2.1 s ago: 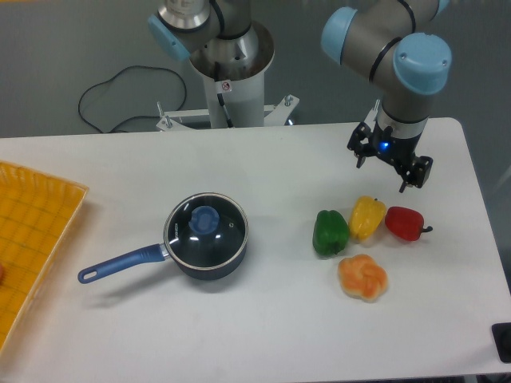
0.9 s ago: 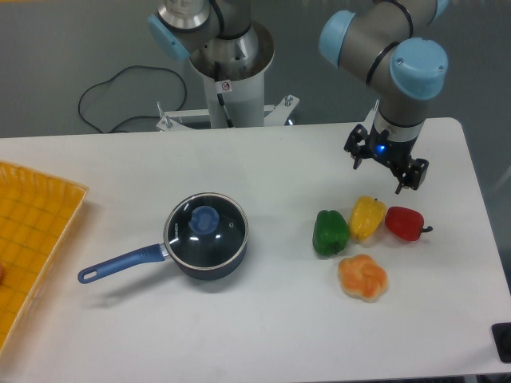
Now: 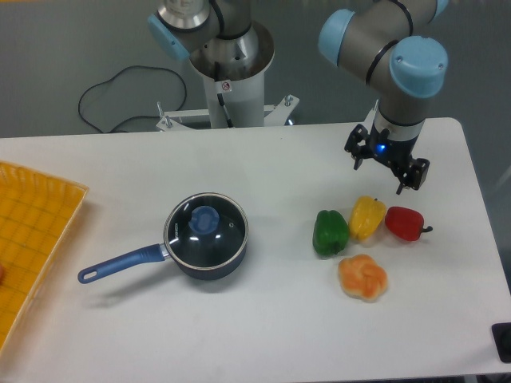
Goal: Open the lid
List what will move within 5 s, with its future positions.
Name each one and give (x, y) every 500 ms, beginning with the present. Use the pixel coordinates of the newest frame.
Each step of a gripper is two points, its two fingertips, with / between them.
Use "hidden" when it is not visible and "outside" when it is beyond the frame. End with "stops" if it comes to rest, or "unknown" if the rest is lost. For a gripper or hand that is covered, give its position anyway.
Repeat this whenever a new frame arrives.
gripper: (398, 189)/(359, 167) (412, 172)/(372, 151) (411, 176)/(371, 155) (407, 180)/(367, 158) (406, 181)/(366, 159) (406, 180)/(366, 159) (406, 180)/(366, 158) (406, 179)/(366, 157) (397, 188)/(357, 165) (358, 209)/(314, 193) (323, 210)/(280, 194)

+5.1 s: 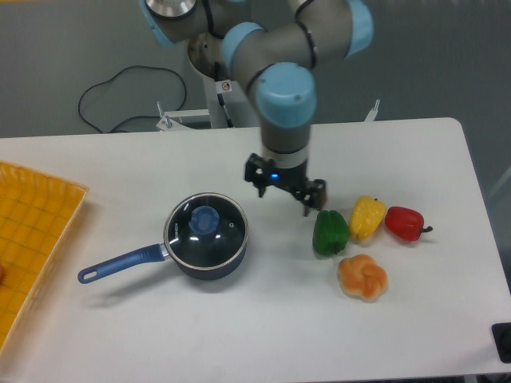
gripper: (307, 211)/(265, 194) (242, 207)/(207, 185) (226, 207)/(192, 184) (229, 221)/(195, 198) (228, 220)/(192, 199) (227, 220)/(191, 202) (226, 223)/(191, 204) (226, 226)/(191, 207) (226, 232)/(190, 212) stops

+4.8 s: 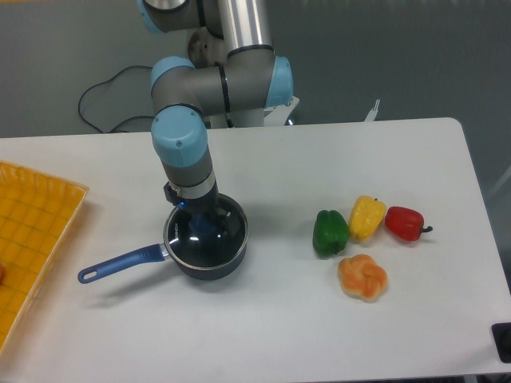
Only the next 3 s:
glass pot lid with blue knob: (206, 231) (206, 231) (206, 231) (206, 230) (217, 227) (228, 224) (234, 223)
gripper: (225, 233)/(190, 213) (223, 233)/(190, 214) (219, 231)/(194, 217) (217, 230)/(195, 217) (217, 229)/(195, 216) (228, 222)/(204, 209) (258, 220)/(233, 207)

